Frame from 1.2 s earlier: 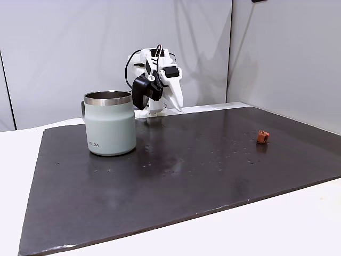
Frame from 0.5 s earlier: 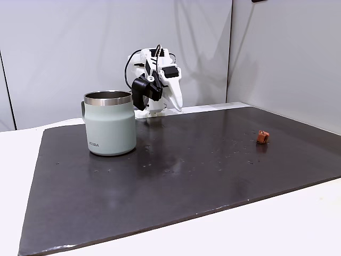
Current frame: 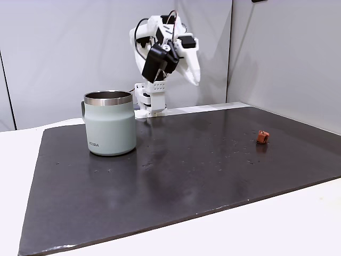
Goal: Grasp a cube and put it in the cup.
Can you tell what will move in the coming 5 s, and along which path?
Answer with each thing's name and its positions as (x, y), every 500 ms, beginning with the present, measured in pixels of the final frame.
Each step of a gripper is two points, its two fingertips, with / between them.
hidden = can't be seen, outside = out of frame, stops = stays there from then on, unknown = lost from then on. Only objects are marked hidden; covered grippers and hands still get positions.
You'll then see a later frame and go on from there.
small red-brown cube: (263, 137) (263, 137) (263, 137) (263, 137) (263, 137) (263, 137) (262, 137) (260, 137) (258, 136) (254, 94) (226, 54)
white robot gripper: (197, 85)/(198, 82) (226, 95)/(230, 92) (234, 105)/(245, 102) (242, 114)/(259, 113) (249, 124)/(273, 123) (249, 134)/(275, 135) (249, 139)/(272, 141) (251, 140)/(266, 141) (252, 139)/(264, 140) (248, 98)/(259, 97) (219, 58)/(227, 55)

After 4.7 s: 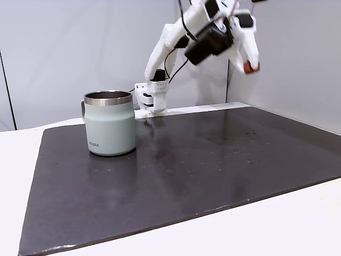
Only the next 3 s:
small red-brown cube: (251, 67) (209, 46) (147, 44) (108, 63) (99, 80) (101, 83) hidden
white robot gripper: (245, 71)/(255, 68) (202, 50)/(208, 46) (144, 47)/(142, 44) (107, 66)/(100, 66) (98, 83)/(91, 84) (99, 87)/(91, 85) (99, 87)/(87, 83)

